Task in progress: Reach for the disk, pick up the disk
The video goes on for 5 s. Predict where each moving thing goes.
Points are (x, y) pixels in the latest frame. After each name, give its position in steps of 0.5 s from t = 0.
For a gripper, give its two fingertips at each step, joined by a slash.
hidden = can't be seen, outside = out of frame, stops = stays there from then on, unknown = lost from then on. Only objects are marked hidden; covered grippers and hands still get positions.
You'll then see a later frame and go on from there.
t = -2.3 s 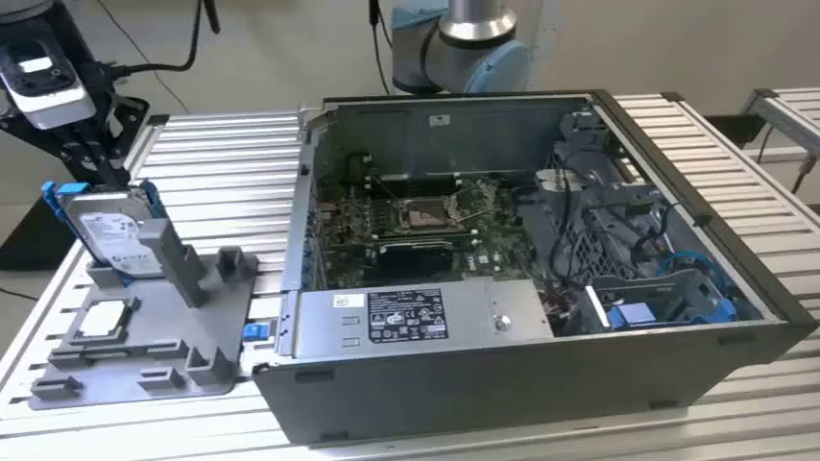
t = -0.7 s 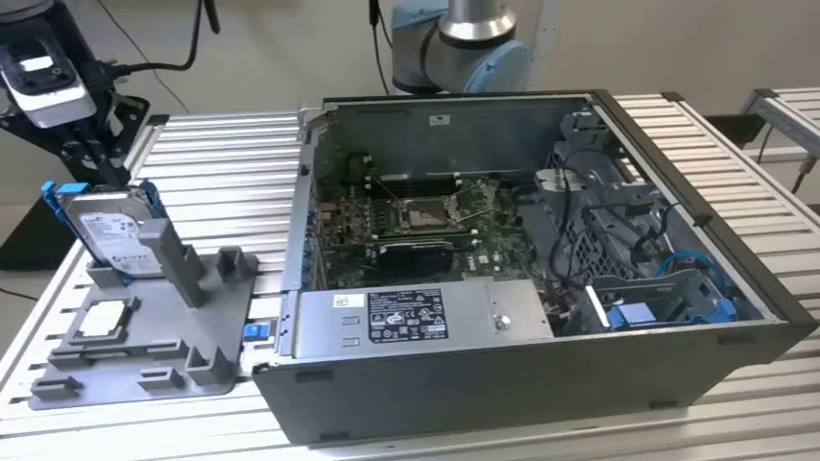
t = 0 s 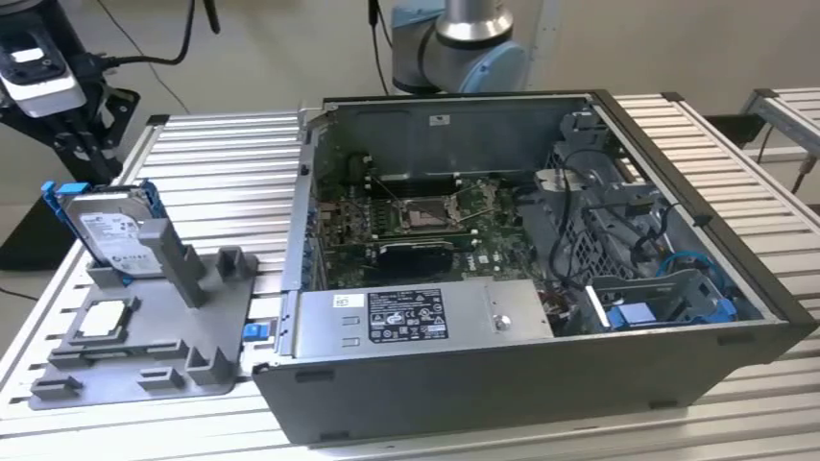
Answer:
gripper: (111, 179)/(111, 179) (90, 181)/(90, 181) (74, 182)/(74, 182) (64, 183)/(64, 183) stops

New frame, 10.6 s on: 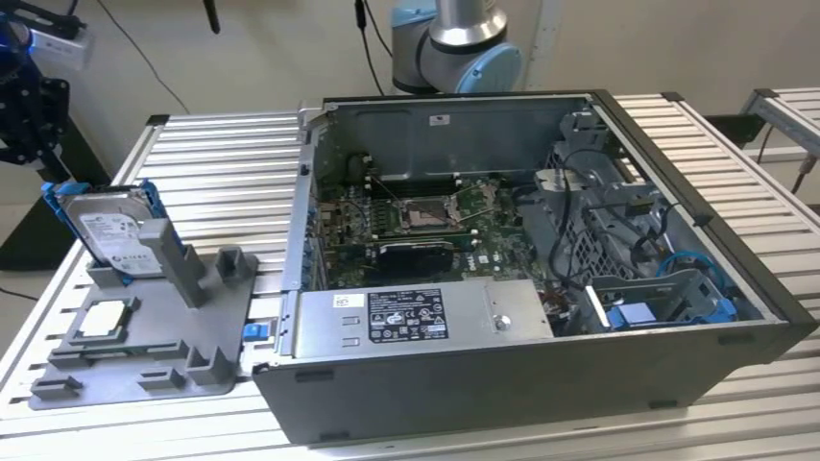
gripper: (56, 186)/(56, 186) (56, 187)/(56, 187) (59, 187)/(59, 187) (62, 187)/(62, 187) (79, 154)/(29, 205) (79, 154)/(29, 205) (79, 154)/(29, 205) (80, 156)/(30, 206) (84, 162)/(36, 212) (85, 168)/(44, 218) (88, 174)/(51, 224)

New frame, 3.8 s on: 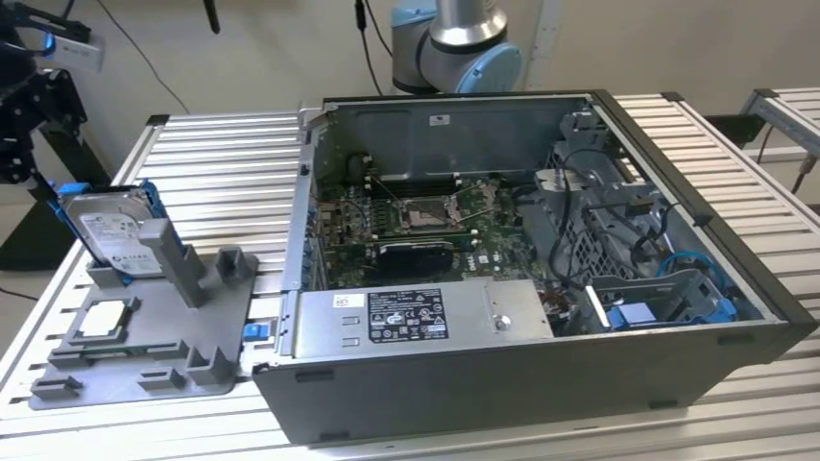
gripper: (82, 159)/(34, 210) (85, 165)/(41, 216) (87, 171)/(49, 222) (89, 177)/(55, 228) (92, 183)/(61, 234) (95, 189)/(67, 239) (99, 194)/(72, 245) (102, 199)/(76, 249) (104, 203)/(80, 253) (102, 214)/(86, 246) (98, 234)/(98, 234)

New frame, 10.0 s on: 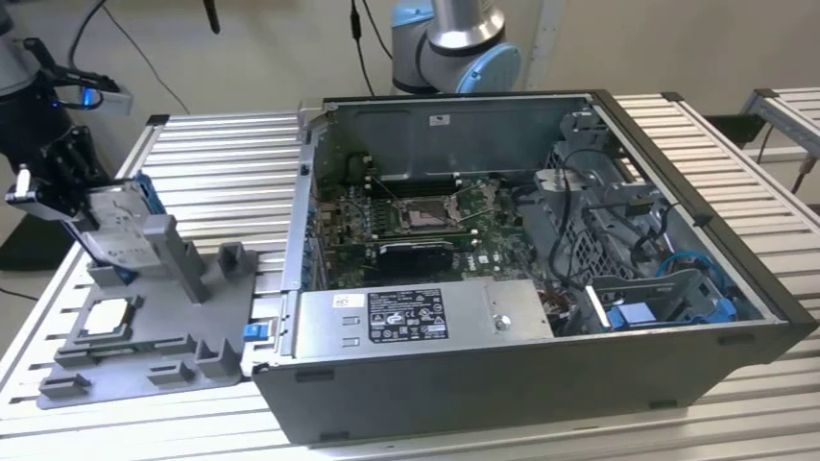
hard disk in blue caddy: (117, 224) (115, 221) (113, 218) (110, 213) (108, 208) (105, 202) (102, 198) (99, 193) (96, 187) (94, 183) (91, 180)
gripper: (93, 228)/(93, 228) (91, 225)/(91, 225) (87, 221)/(87, 221) (84, 216)/(84, 216) (79, 211)/(79, 211) (75, 206)/(75, 206) (71, 201)/(71, 201) (67, 195)/(67, 195) (63, 190)/(63, 190) (59, 185)/(59, 185) (56, 180)/(56, 180)

